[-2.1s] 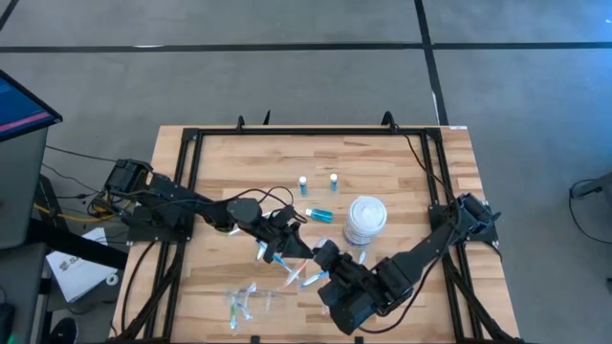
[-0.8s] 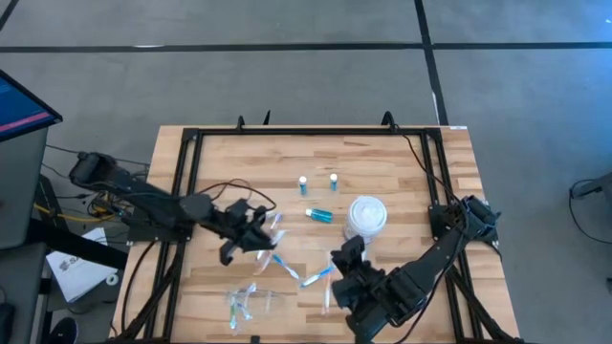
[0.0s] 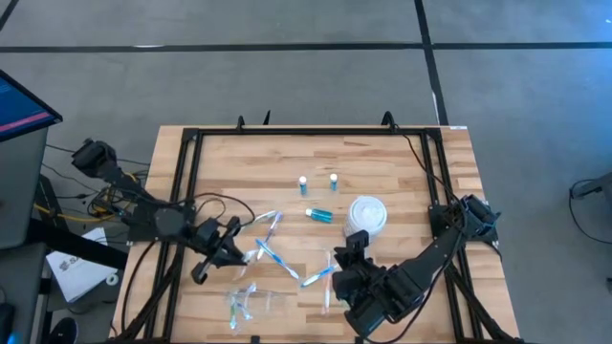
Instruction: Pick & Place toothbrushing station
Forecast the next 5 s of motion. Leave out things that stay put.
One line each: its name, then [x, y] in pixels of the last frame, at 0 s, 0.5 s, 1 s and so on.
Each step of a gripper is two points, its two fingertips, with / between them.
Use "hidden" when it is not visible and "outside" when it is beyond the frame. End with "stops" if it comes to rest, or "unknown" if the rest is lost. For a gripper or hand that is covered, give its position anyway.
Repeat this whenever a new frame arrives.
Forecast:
wrapped pink toothbrush: [245, 263] [241, 278] [244, 291] [245, 298] stops
robot's left gripper: [248, 263]/[248, 264] [244, 276]/[244, 277] [243, 290]/[243, 291] [244, 298]/[244, 298] [243, 300]/[242, 301] [245, 300]/[244, 301] [245, 295]/[244, 296] [245, 293]/[244, 297] [245, 291]/[241, 301] [244, 289]/[240, 299] [245, 256]/[243, 265]

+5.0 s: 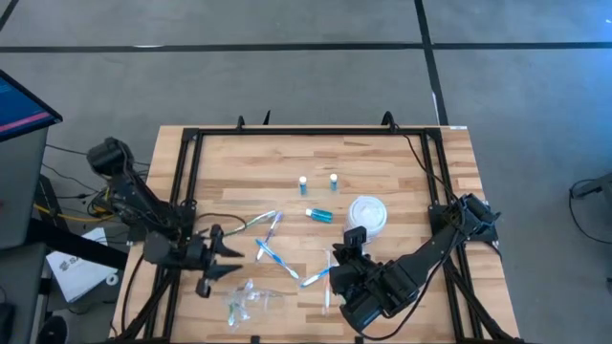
robot's left gripper: [245, 256]/[243, 265] [262, 234]/[263, 241] [274, 216]/[275, 222] [282, 192]/[284, 197] [293, 183]/[297, 191] [297, 176]/[302, 185] [298, 169]/[302, 178] stops

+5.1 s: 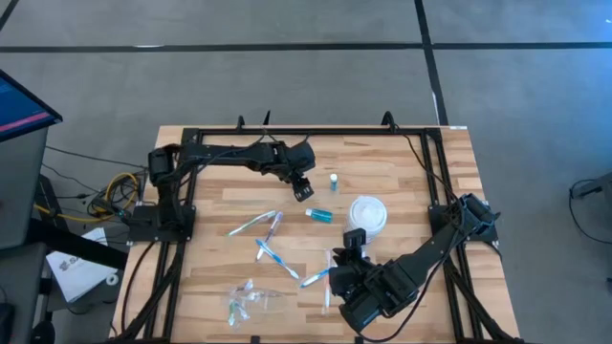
robot's left gripper: [300, 175]/[305, 183] [295, 177]/[298, 186] [287, 176]/[286, 187] [285, 181]/[281, 190] [287, 176]/[281, 185] [289, 175]/[284, 183] [283, 180]/[279, 187] [285, 181]/[281, 187] [285, 179]/[289, 185] [275, 180]/[281, 183] [275, 180]/[282, 182]
robot's right gripper: [334, 255]/[334, 249] [335, 255]/[335, 250] [338, 257]/[338, 252] [339, 246]/[338, 241] [336, 238]/[335, 232] [335, 236]/[334, 230] [335, 234]/[334, 229] [333, 232]/[332, 227] [333, 235]/[332, 230] [335, 242]/[334, 236] [335, 242]/[334, 236]

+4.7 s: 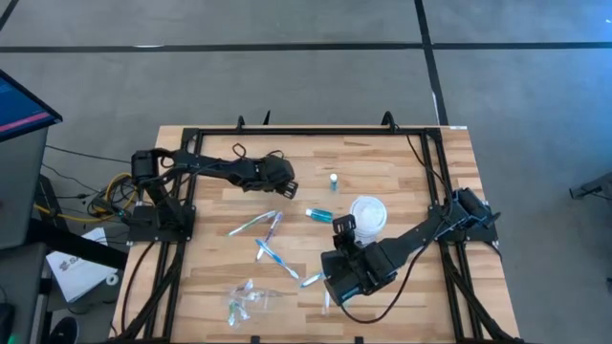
robot's left gripper: [275, 179]/[282, 182] [275, 180]/[282, 183] [278, 178]/[285, 180] [283, 179]/[289, 182] [282, 168]/[283, 175] [278, 177]/[275, 183] [282, 172]/[279, 177] [292, 167]/[289, 172] [286, 172]/[283, 177] stops

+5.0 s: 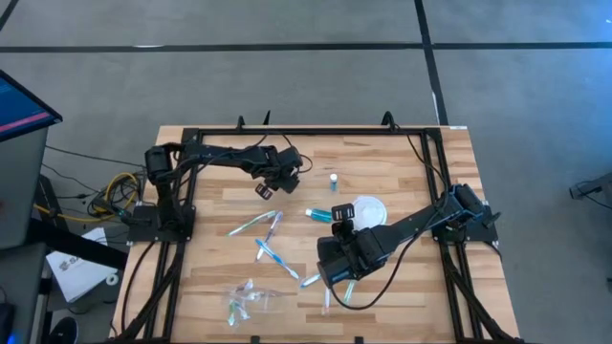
small blue bottle with white cap: hidden hidden hidden hidden hidden [275, 198] [265, 215] [259, 235] [255, 256] [252, 274] [256, 283]
robot's left gripper: [286, 174]/[280, 180] [284, 176]/[279, 182] [282, 177]/[279, 181] [287, 178]/[285, 182] [291, 184]/[289, 188] [280, 196]/[279, 202] [272, 214]/[271, 219] [269, 236]/[267, 241] [261, 261]/[258, 266] [257, 274]/[253, 279] [261, 283]/[256, 288]

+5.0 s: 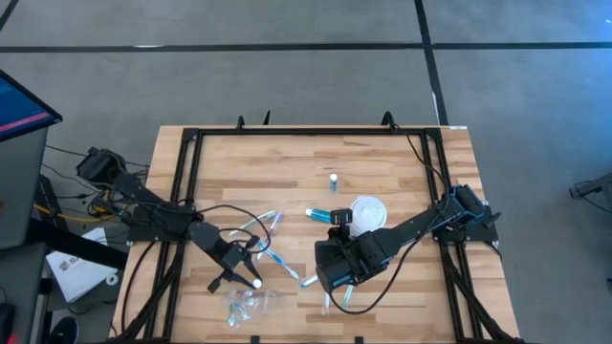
small blue bottle with white cap: [256, 283] [251, 292] [250, 295] [254, 297] [254, 293] [254, 290] stops
robot's left gripper: [261, 283]/[256, 288] [253, 293]/[249, 299] [254, 295]/[249, 300] [257, 298]/[253, 303] [259, 294]/[254, 299] [259, 286]/[254, 293] [259, 286]/[254, 293] [260, 286]/[254, 293] [263, 280]/[258, 288] [264, 277]/[259, 286] [273, 232]/[272, 240]

